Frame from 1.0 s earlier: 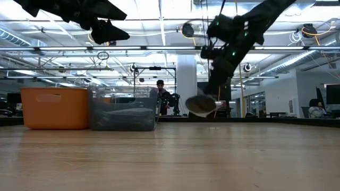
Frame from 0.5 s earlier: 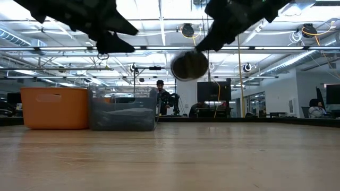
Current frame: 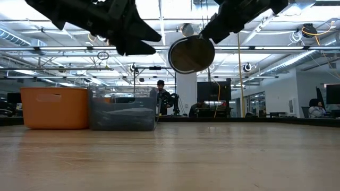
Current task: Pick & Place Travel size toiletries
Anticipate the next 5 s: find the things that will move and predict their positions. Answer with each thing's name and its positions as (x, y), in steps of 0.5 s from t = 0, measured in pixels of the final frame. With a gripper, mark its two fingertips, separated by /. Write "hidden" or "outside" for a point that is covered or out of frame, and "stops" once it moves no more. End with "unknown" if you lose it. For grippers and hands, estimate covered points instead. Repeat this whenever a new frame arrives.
round compact case: (191, 55) (192, 53) (192, 51) (185, 50) (166, 53) (147, 61) (130, 83) (128, 88) hidden hidden hidden
robot's left gripper: (157, 52)/(161, 40) (171, 51)/(174, 41) (190, 54)/(194, 48) (191, 50)/(192, 48) (181, 48)/(181, 48) (144, 57)/(145, 56) (129, 84)/(130, 83) (128, 87)/(131, 84) (127, 88)/(136, 78) (113, 26)/(100, 4) (84, 23)/(58, 5)
robot's right gripper: (199, 38)/(199, 38) (200, 34)/(200, 34) (199, 29)/(199, 29) (199, 29)/(199, 29) (205, 23)/(200, 29) (210, 25)/(205, 32) (208, 33)/(207, 37) (209, 34)/(208, 38) (209, 34)/(208, 38) (233, 34)/(230, 39) (254, 30)/(248, 37)

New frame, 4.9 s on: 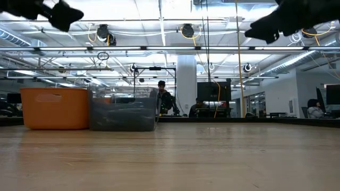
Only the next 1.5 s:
robot's left gripper: (85, 14)/outside (75, 32)/(47, 13) (65, 39)/(31, 20) (52, 32)/(12, 12)
robot's right gripper: (251, 25)/(245, 33) (273, 27)/(261, 38) (279, 33)/(265, 43) (289, 34)/(272, 43)

